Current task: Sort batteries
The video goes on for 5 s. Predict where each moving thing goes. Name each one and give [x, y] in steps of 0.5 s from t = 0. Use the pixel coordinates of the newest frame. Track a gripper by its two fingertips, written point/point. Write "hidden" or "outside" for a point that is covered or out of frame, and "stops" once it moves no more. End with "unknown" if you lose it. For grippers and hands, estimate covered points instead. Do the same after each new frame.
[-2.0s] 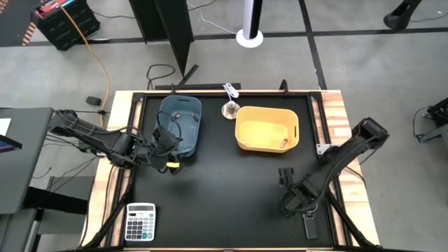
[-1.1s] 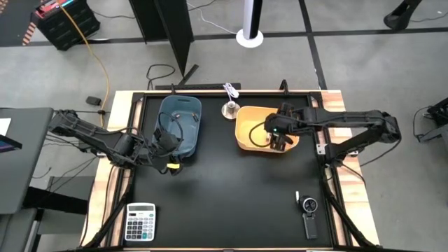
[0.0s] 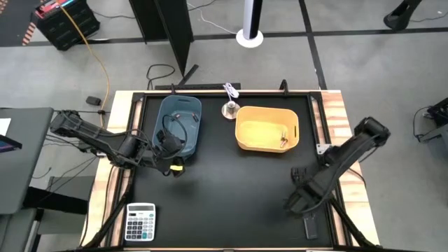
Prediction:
right gripper: [295, 206]/[286, 197] [298, 203]/[288, 194] [300, 200]/[290, 192] [300, 200]/[291, 192] [300, 199]/[293, 194] [299, 199]/[295, 195] [299, 199]/[295, 195] [296, 199]/[292, 195] [289, 199]/[286, 195] [283, 199]/[279, 195] [276, 182]/[273, 175]

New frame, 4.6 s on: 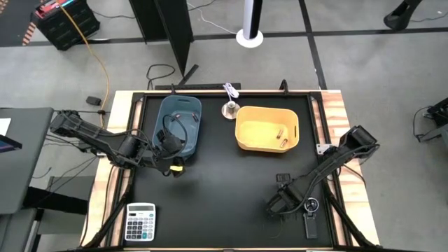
pale cylindrical battery: hidden hidden [265, 143] hidden hidden hidden [276, 132] [281, 133] stops
right gripper: [281, 199]/[278, 195] [274, 178]/[272, 170] [267, 158]/[267, 146] [269, 142]/[269, 130] [274, 138]/[274, 129] [278, 141]/[278, 136] [282, 144]/[283, 142] [283, 153]/[283, 150] [282, 153]/[282, 150] [281, 150]/[281, 147] [280, 148]/[280, 146]

